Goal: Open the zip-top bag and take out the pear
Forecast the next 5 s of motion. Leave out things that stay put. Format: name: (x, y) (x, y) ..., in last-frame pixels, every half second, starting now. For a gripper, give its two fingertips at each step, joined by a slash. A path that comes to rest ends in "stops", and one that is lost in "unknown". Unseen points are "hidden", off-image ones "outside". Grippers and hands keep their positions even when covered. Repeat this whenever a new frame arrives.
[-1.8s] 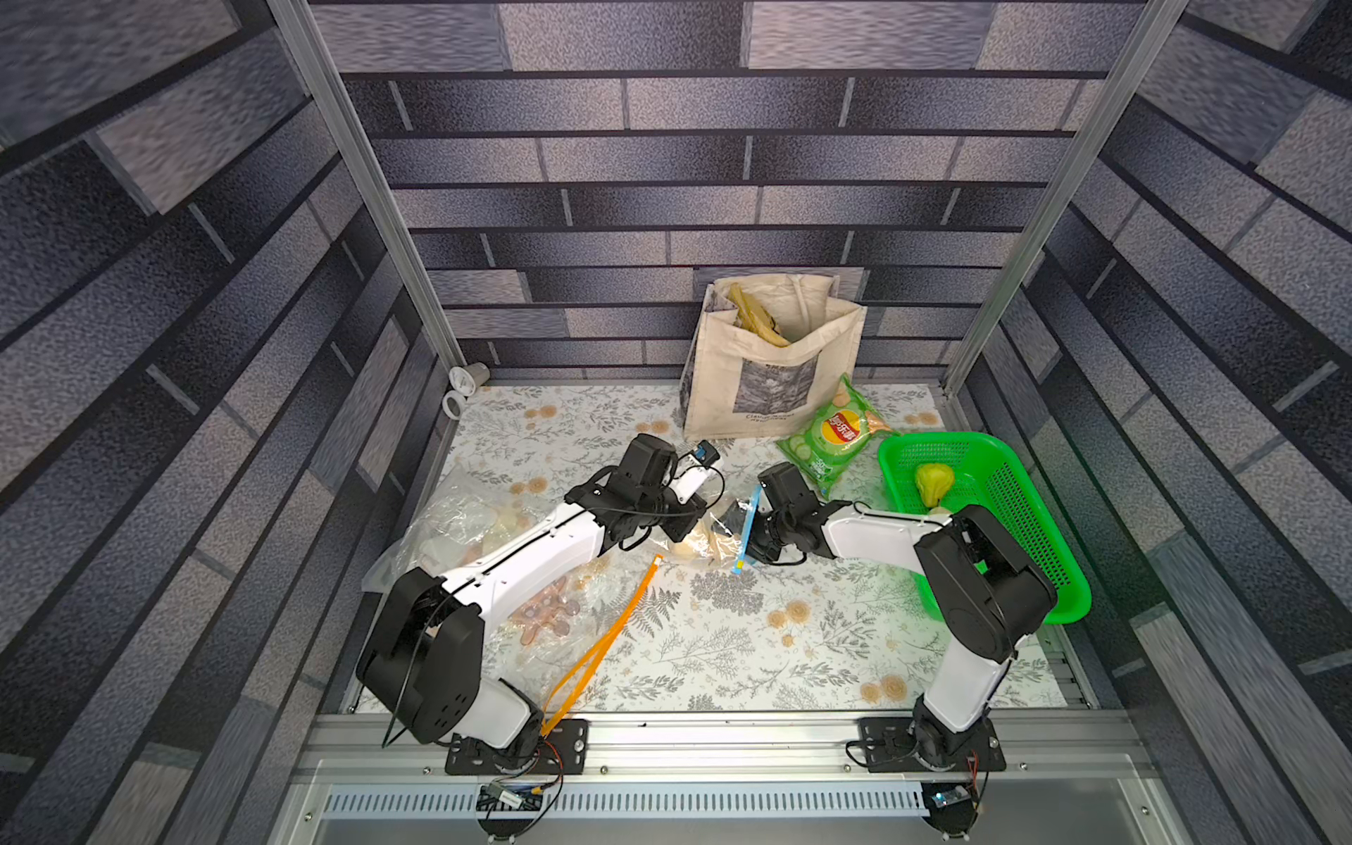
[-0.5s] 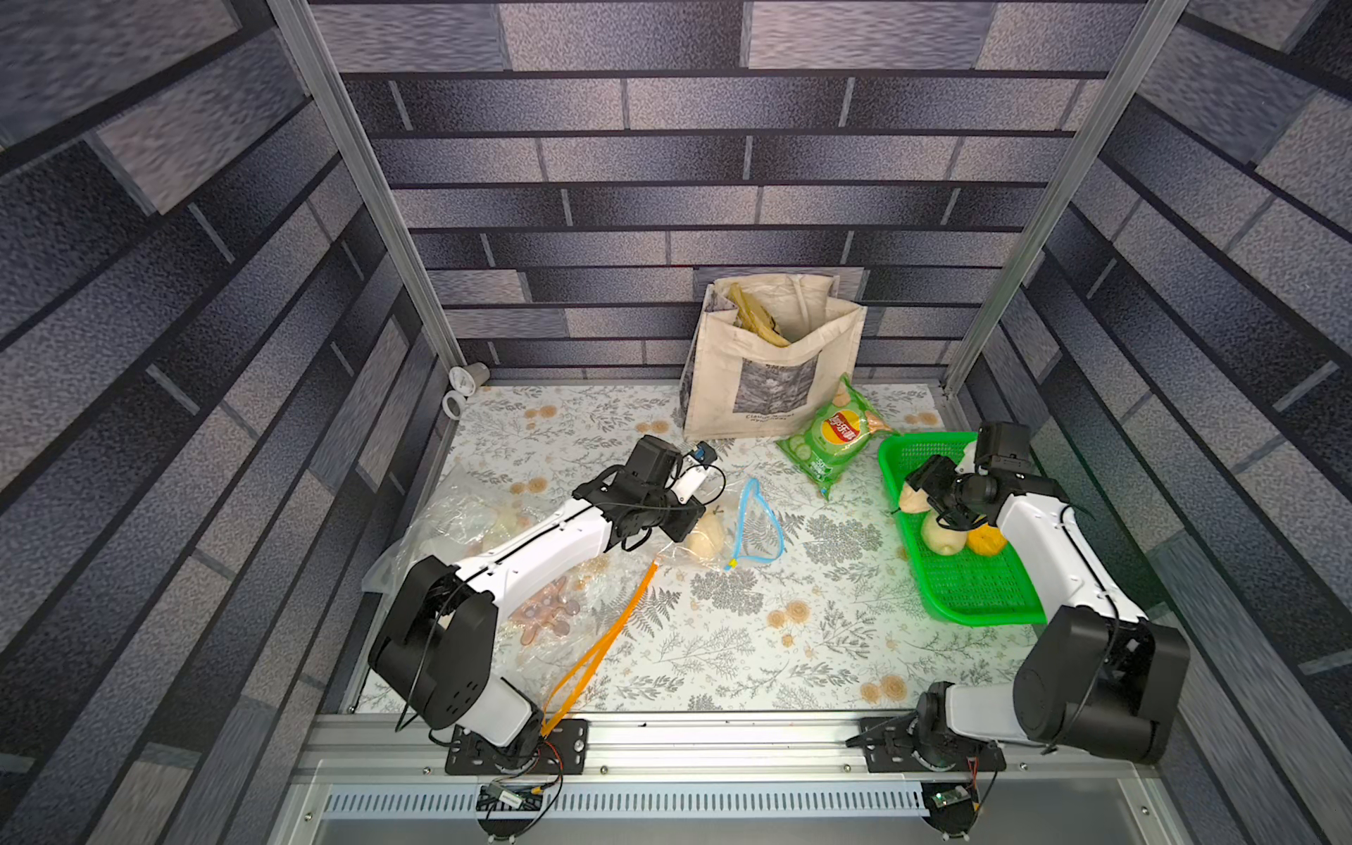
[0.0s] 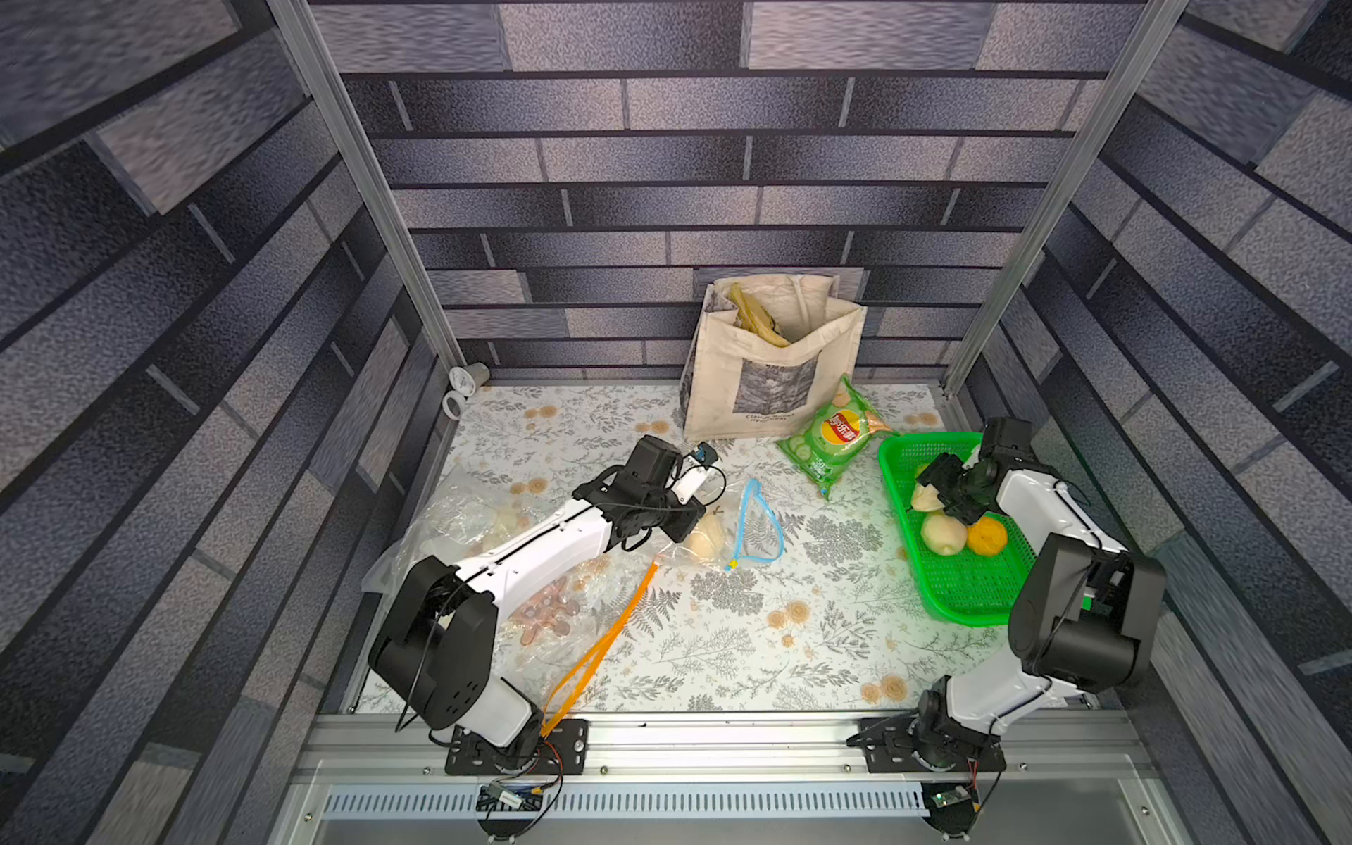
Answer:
pale yellow pear: (706, 537) (703, 540) (701, 541) (705, 541) (708, 541) (705, 543) (699, 545) (698, 542) (705, 544) (724, 543) (755, 540)
robot's left gripper: (698, 507)/(699, 507) (693, 513)/(693, 513) (693, 513)/(693, 513) (700, 515)/(700, 515) (707, 514)/(707, 514) (707, 514)/(709, 516) (674, 500)/(695, 514) (661, 521)/(676, 524) (672, 537)/(683, 539) (678, 539)/(689, 541) (658, 532)/(669, 532)
robot's right gripper: (922, 478)/(948, 504) (910, 478)/(938, 503) (912, 468)/(940, 491) (813, 514)/(833, 530) (753, 519)/(774, 540) (724, 526)/(750, 552) (713, 529)/(740, 555) (710, 524)/(735, 550) (703, 523)/(728, 548) (699, 528)/(721, 547) (728, 525)/(750, 542)

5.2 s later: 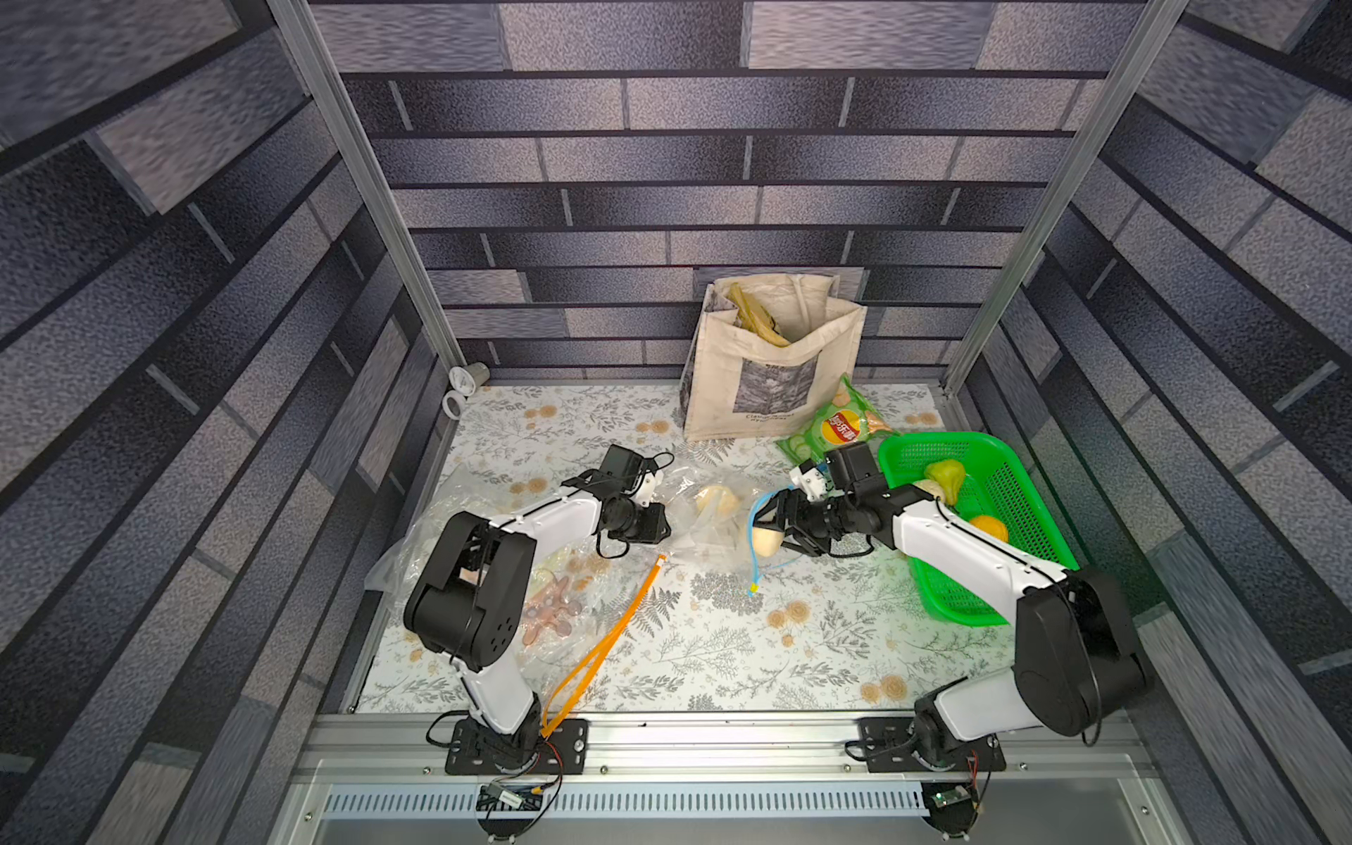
clear zip-top bag with blue zipper: (718, 522) (727, 528) (735, 530) (737, 528) (737, 526) (733, 526) (728, 518) (731, 515) (734, 512) (746, 511) (746, 516)
pale yellow pear: (767, 539) (780, 545) (767, 549) (765, 544) (771, 547) (795, 534) (855, 522) (906, 543) (958, 564) (978, 572) hidden
robot's left gripper: (657, 532)/(668, 533) (659, 532)/(671, 533) (683, 515)/(702, 528) (700, 519)/(719, 547) (719, 519)/(719, 520) (709, 521)/(709, 522) (693, 516)/(693, 516) (697, 512)/(697, 512) (698, 513)/(699, 514) (709, 513)/(709, 513) (723, 519)/(723, 520)
robot's right gripper: (752, 522)/(773, 539) (764, 529)/(783, 547) (761, 538)/(782, 556) (756, 528)/(775, 546) (756, 534)/(775, 552) (775, 520)/(790, 537) (884, 491)/(905, 514) (996, 526)/(1037, 554) (971, 539)/(1017, 570) (852, 503)/(870, 524) (788, 499)/(800, 516)

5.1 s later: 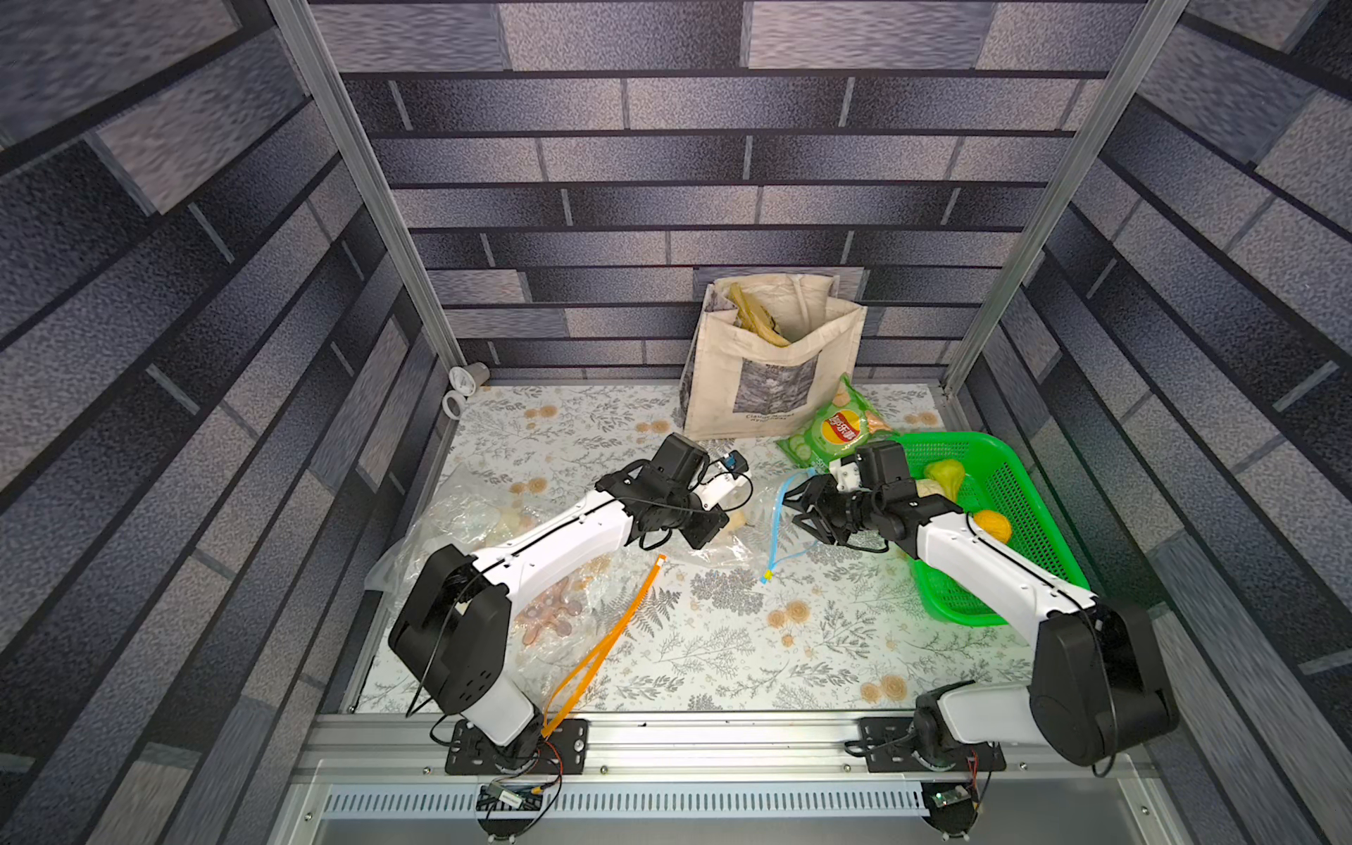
clear zip-top bag with blue zipper: (746, 518) (734, 518) (722, 520) (720, 520) (723, 521) (728, 518) (729, 515) (725, 515) stops
pale yellow pear: (729, 520) (715, 513) (696, 504) (701, 506) (722, 510) (732, 506) (732, 502) (734, 503) (741, 507) (772, 516) (833, 512)
robot's left gripper: (724, 519)/(724, 520) (734, 522)/(742, 531) (664, 474)/(683, 480) (667, 497)/(681, 498) (685, 503)/(697, 504) (707, 510)/(718, 511) (698, 508)/(709, 509) (700, 510)/(711, 511) (706, 510)/(716, 511) (692, 506)/(701, 506) (686, 502)/(694, 502)
robot's right gripper: (780, 500)/(792, 518) (739, 509)/(761, 537) (727, 491)/(746, 517) (727, 496)/(747, 521) (724, 504)/(746, 531) (726, 499)/(744, 520) (730, 498)/(754, 522) (725, 497)/(748, 526) (725, 489)/(744, 515) (739, 494)/(760, 515) (809, 506)/(832, 527)

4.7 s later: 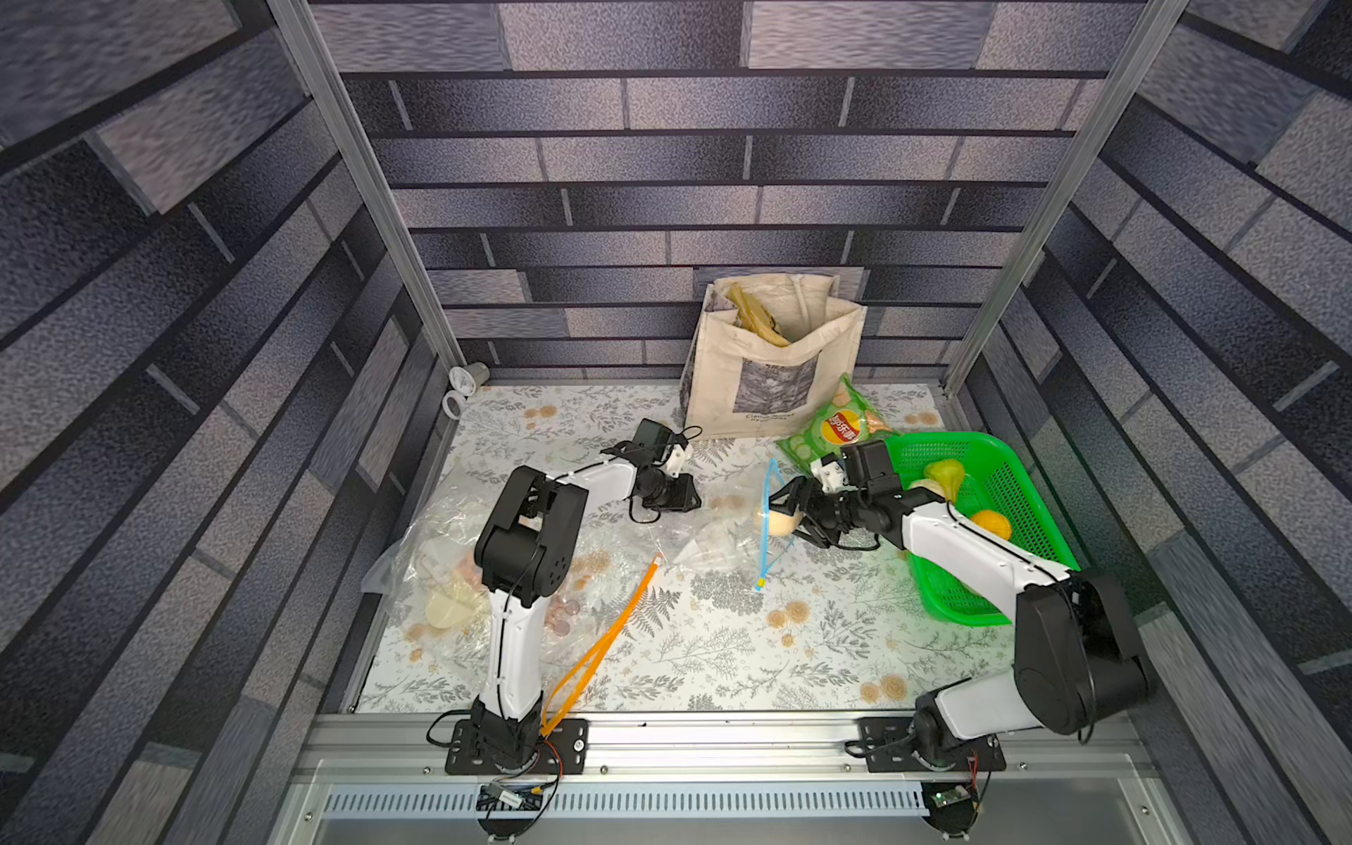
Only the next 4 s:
pale yellow pear: (925, 496) hidden (923, 496) (916, 487) (913, 482) (911, 478) stops
pale yellow pear: (784, 520) (866, 507) (942, 507) (947, 507) (949, 507) hidden hidden hidden hidden
robot's left gripper: (689, 504)/(698, 504) (672, 502)/(681, 502) (675, 446)/(686, 448) (656, 439)/(669, 440) (581, 441)/(616, 443) (520, 472)/(568, 467) (497, 498)/(549, 487) stops
robot's right gripper: (764, 504)/(784, 526) (854, 494)/(877, 518) (934, 492)/(957, 524) (939, 479)/(965, 518) (960, 442)/(994, 477) (884, 461)/(933, 470) (866, 485)/(915, 490) (863, 475)/(912, 479) (862, 475)/(911, 478)

